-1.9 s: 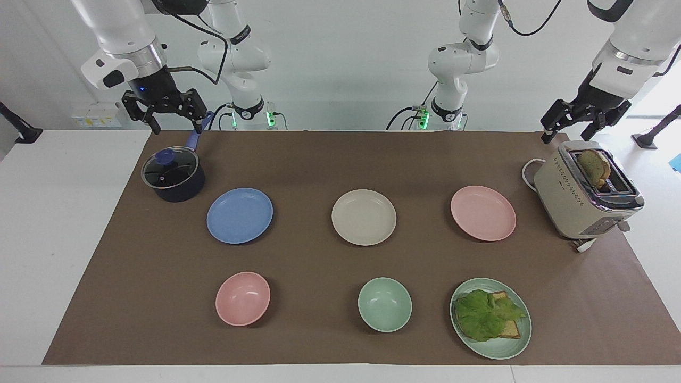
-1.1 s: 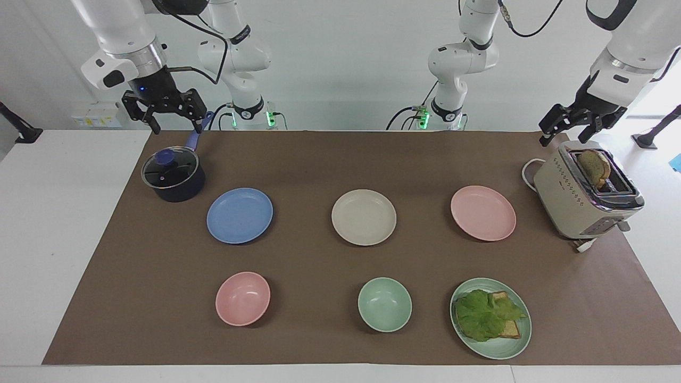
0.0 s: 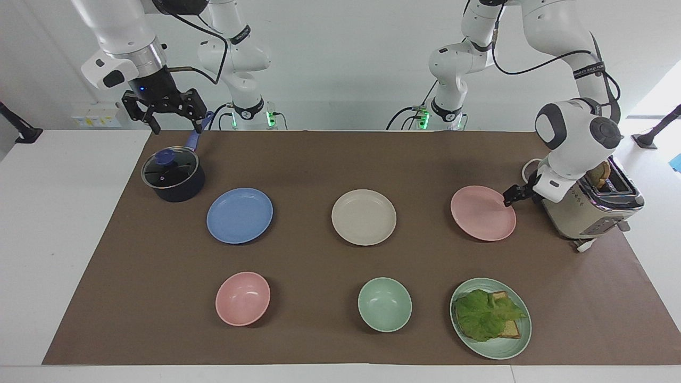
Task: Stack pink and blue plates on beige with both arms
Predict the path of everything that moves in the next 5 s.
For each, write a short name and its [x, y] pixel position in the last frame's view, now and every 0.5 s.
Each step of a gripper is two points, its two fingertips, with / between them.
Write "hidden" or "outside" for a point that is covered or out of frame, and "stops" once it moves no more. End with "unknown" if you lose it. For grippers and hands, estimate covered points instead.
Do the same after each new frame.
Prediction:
pink plate: [483, 213] [483, 213] [482, 211] [482, 202] [481, 190] [464, 190] [404, 193] [372, 201] [366, 210] [365, 216] [365, 216]
robot's left gripper: [508, 205]/[535, 201] [497, 208]/[522, 205] [501, 207]/[514, 206] [511, 196]/[513, 195] [511, 182]/[512, 182] [487, 183]/[488, 183] [434, 186]/[435, 186] [400, 194]/[401, 194] [394, 204]/[396, 204] [392, 205]/[397, 205] [385, 205]/[408, 203]

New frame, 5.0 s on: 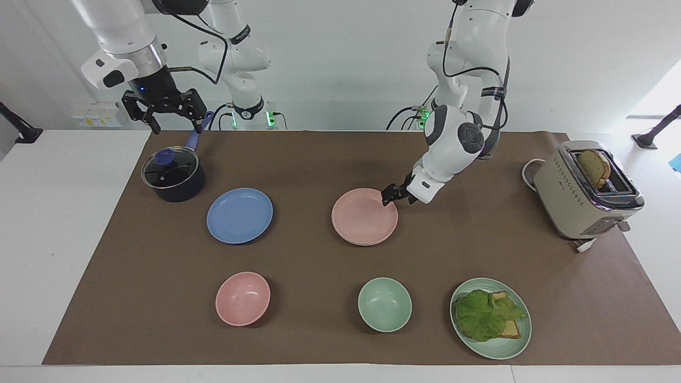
blue plate: [239, 215] [239, 215] [239, 215] [239, 215] [239, 215] [239, 215] [239, 215] [239, 215] [238, 214] [239, 211] [247, 195]
robot's left gripper: [385, 205]/[409, 203] [419, 213]/[444, 209] [484, 205]/[511, 201] [516, 183]/[549, 182] [529, 157]/[566, 157] [536, 149]/[573, 148] stops
robot's right gripper: [160, 131]/[198, 130] [160, 131]/[198, 130] [160, 131]/[198, 130] [161, 131]/[200, 130] [162, 139]/[200, 138] [172, 183]/[206, 178] [187, 210]/[217, 205] [190, 215]/[218, 210] [204, 215]/[211, 214] [204, 212]/[206, 211] [210, 198]/[211, 197]

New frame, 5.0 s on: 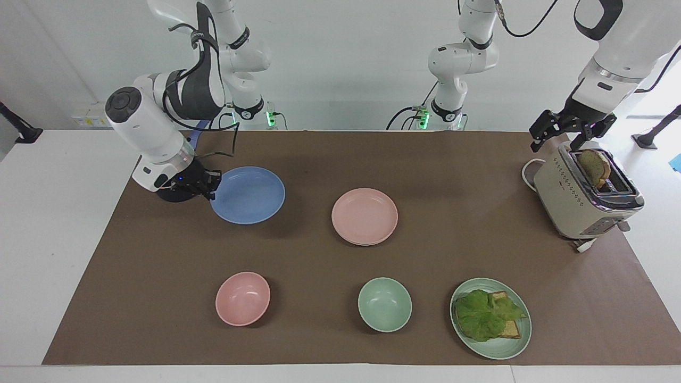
blue plate: [247, 195] [304, 199] [348, 204] [364, 207] [368, 214] stops
robot's right gripper: [211, 197]/[213, 197] [269, 196]/[270, 196] [319, 197]/[320, 197] [335, 204]/[336, 204] [335, 209]/[336, 209] [334, 212]/[335, 212] [324, 214]/[336, 214] [299, 219]/[329, 219] [249, 211]/[281, 211] [234, 176]/[270, 176] [214, 148]/[251, 150]

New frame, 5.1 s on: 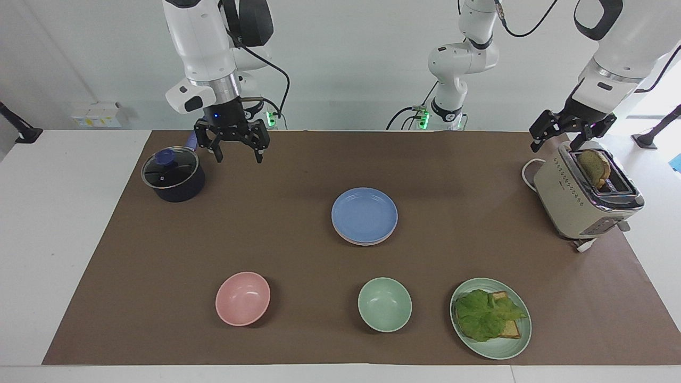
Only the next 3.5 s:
robot's right gripper: [209, 144]/[246, 146] [172, 123]/[211, 126] [166, 124]/[203, 126] [157, 125]/[195, 128] [153, 125]/[190, 127] stops

